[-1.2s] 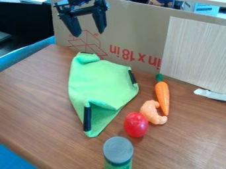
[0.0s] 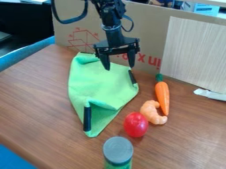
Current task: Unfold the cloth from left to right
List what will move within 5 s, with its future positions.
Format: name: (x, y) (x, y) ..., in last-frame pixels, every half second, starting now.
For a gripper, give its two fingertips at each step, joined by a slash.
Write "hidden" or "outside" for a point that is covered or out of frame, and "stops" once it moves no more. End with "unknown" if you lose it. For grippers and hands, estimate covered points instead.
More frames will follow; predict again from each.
green cloth with black tape: (100, 90) (100, 90) (100, 90) (100, 90) (102, 90) (103, 91) (100, 89) (90, 87) (75, 91) (69, 93) (69, 94)
black robot gripper: (108, 70)/(132, 67) (113, 76)/(134, 74) (117, 81)/(136, 80) (123, 84)/(132, 84) (128, 76)/(133, 76) (110, 63)/(115, 62) (73, 55)/(79, 54) (35, 56)/(41, 55) (18, 56)/(26, 56) (5, 59)/(22, 57) (21, 50)/(46, 46)

